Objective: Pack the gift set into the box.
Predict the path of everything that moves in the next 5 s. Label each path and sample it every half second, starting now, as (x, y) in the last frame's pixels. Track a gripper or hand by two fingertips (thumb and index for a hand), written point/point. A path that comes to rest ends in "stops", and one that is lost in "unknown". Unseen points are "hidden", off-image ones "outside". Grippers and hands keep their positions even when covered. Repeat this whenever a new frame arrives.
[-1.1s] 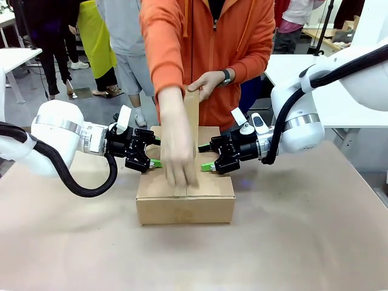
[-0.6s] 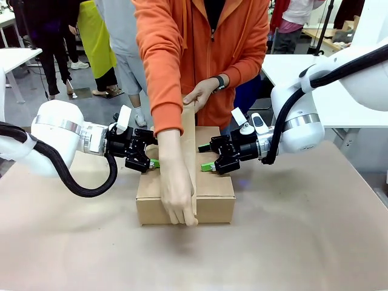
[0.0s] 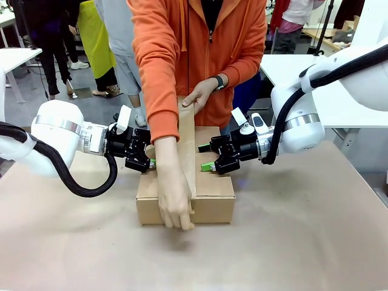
brown packing tape strip: (186, 159) (186, 159) (186, 159) (186, 159) (186, 161) (186, 164) (186, 168) stops
hand on the left: (193, 224)/(186, 230) (214, 199)/(195, 216) (206, 159)/(197, 192) (202, 134)/(193, 164) (202, 120)/(192, 151) (203, 122)/(192, 149) (202, 117)/(193, 139) (191, 118)/(184, 135) (178, 122)/(172, 133) (159, 126)/(155, 134) (158, 126)/(153, 134)
hand on the right: (183, 104)/(189, 112) (182, 105)/(189, 113) (182, 109)/(190, 115) (184, 110)/(191, 116) (187, 109)/(192, 117) (189, 114)/(192, 121) (191, 120)/(195, 129) (203, 125)/(208, 133) (217, 132)/(224, 137) (227, 132)/(233, 137) (229, 135)/(236, 138)
robot's left gripper: (164, 165)/(166, 144) (164, 165)/(166, 144) (164, 165)/(166, 144) (164, 165)/(166, 144) (164, 165)/(166, 144) (163, 165)/(166, 144) (164, 165)/(166, 144) (164, 165)/(166, 144) (164, 165)/(166, 144) (163, 164)/(166, 143) (102, 128)/(106, 106)
robot's right gripper: (199, 151)/(201, 167) (199, 151)/(201, 167) (199, 151)/(201, 167) (199, 151)/(201, 168) (199, 152)/(201, 168) (199, 152)/(201, 168) (199, 152)/(201, 168) (199, 151)/(201, 168) (199, 151)/(201, 168) (199, 150)/(202, 167) (250, 111)/(252, 129)

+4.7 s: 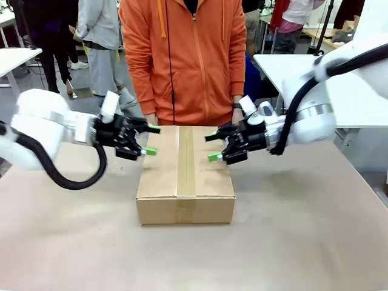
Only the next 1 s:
hand on the left: (158, 126)/(154, 135) (157, 126)/(153, 134) (168, 125)/(164, 134)
hand on the right: (231, 130)/(236, 135) (227, 138)/(236, 139) (230, 138)/(237, 142)
robot's left gripper: (157, 154)/(161, 132) (53, 124)/(55, 103) (42, 126)/(43, 106)
robot's right gripper: (205, 141)/(207, 158) (299, 102)/(297, 118) (313, 108)/(309, 123)

